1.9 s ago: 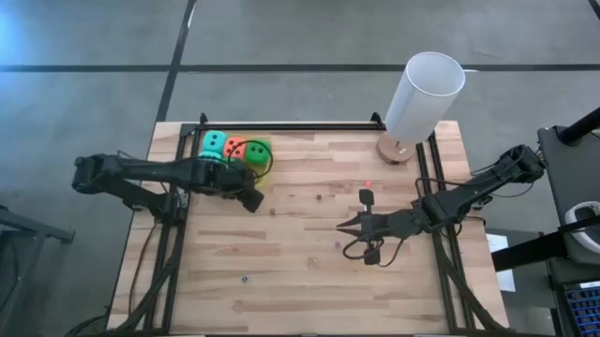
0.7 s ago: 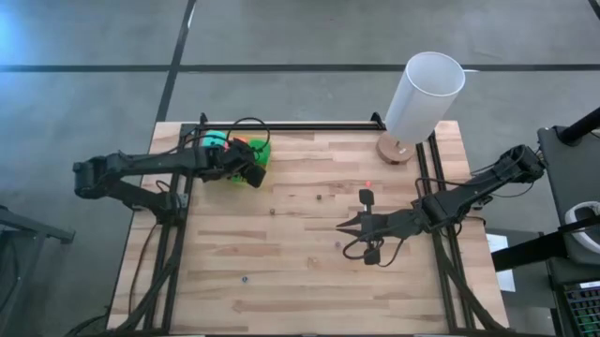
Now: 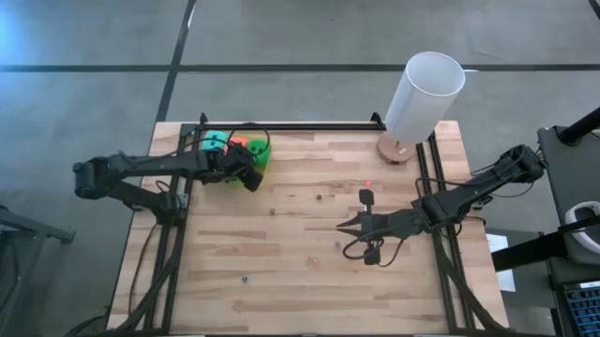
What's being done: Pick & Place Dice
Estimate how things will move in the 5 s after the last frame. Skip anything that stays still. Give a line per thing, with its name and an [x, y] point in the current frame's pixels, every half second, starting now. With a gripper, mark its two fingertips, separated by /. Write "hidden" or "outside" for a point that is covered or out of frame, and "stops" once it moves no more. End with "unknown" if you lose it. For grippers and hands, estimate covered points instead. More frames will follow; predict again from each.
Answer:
robot's left gripper: [243, 163]/[253, 169] [242, 163]/[250, 170] [252, 167]/[258, 174] [259, 205]/[262, 215] [251, 254]/[248, 268] [248, 278]/[244, 291] [248, 276]/[244, 287] [248, 274]/[244, 284] stops

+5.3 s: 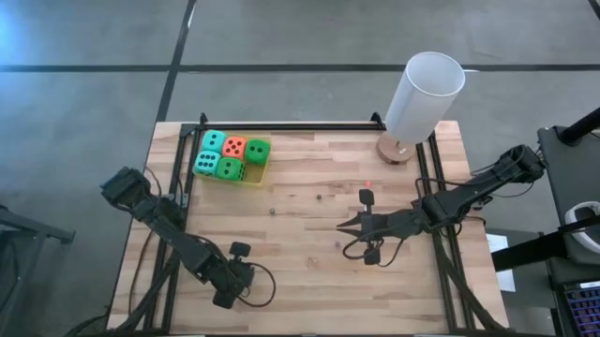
robot's left gripper: [247, 277]/[246, 280] [250, 280]/[249, 283] [251, 278]/[250, 282] [254, 249]/[253, 253] [256, 217]/[257, 221] [252, 176]/[254, 179] [246, 163]/[249, 165] [246, 160]/[250, 162] [244, 159]/[252, 164] [237, 163]/[247, 170] [244, 161]/[252, 168]

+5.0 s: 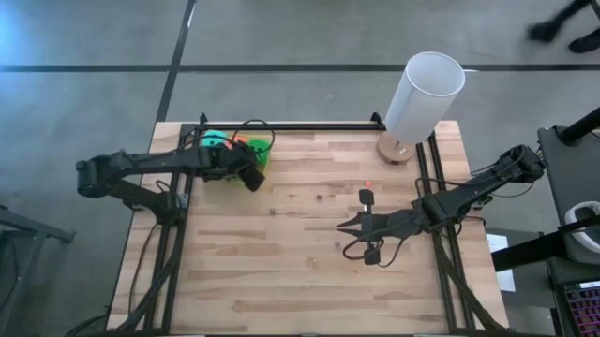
robot's left gripper: [244, 161]/[252, 168] [265, 192]/[266, 202] [273, 208]/[273, 216] [273, 207]/[273, 214] [274, 207]/[274, 215] [273, 208]/[274, 215] [273, 209]/[273, 215] [273, 211]/[273, 213] [269, 186]/[270, 189] [249, 163]/[251, 165] [246, 161]/[250, 165]

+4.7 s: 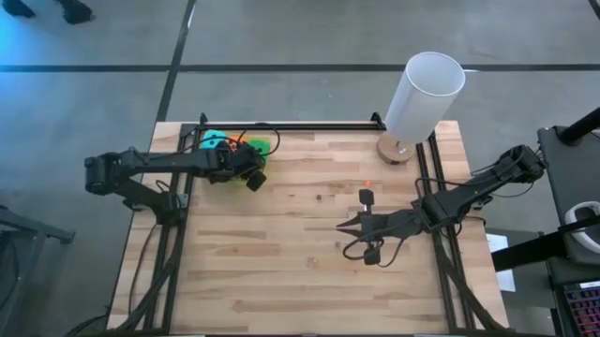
robot's left gripper: [247, 161]/[249, 163] [243, 160]/[249, 165] [236, 160]/[245, 167] [237, 160]/[244, 168] [235, 162]/[241, 169] [240, 158]/[247, 165] [245, 165]/[251, 172] [252, 196]/[255, 204] [254, 207]/[257, 216] stops
robot's right gripper: [337, 229]/[337, 227] [337, 229]/[337, 227] [337, 229]/[337, 227] [337, 229]/[337, 227] [337, 229]/[337, 227] [337, 229]/[337, 227] [337, 229]/[337, 227] [337, 229]/[337, 227] [336, 229]/[336, 227] [326, 220]/[326, 218] [327, 211]/[328, 209]

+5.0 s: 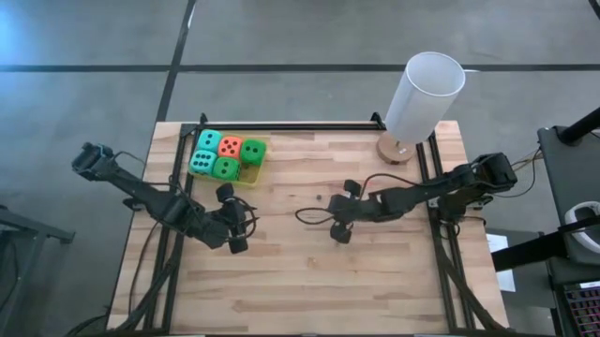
robot's right gripper: [327, 211]/[328, 209] [333, 210]/[333, 208] [334, 206]/[334, 205] [329, 206]/[330, 204] [326, 196]/[327, 195] [315, 197]/[316, 196] [317, 190]/[318, 189] [313, 192]/[314, 191] stops

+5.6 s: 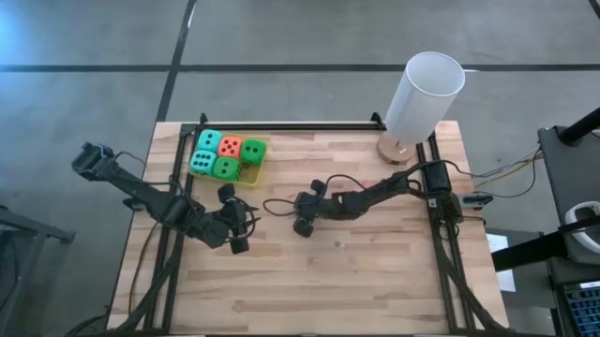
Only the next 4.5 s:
robot's left gripper: [259, 209]/[261, 217] [259, 209]/[261, 217] [263, 211]/[264, 219] [280, 212]/[283, 220] [291, 216]/[294, 222] [292, 210]/[296, 219] [295, 209]/[300, 221] [293, 208]/[298, 217] [293, 210]/[297, 218] [296, 213]/[298, 217]
robot's right gripper: [295, 207]/[296, 205] [293, 209]/[294, 207] [314, 218]/[315, 216] [324, 229]/[324, 227] stops

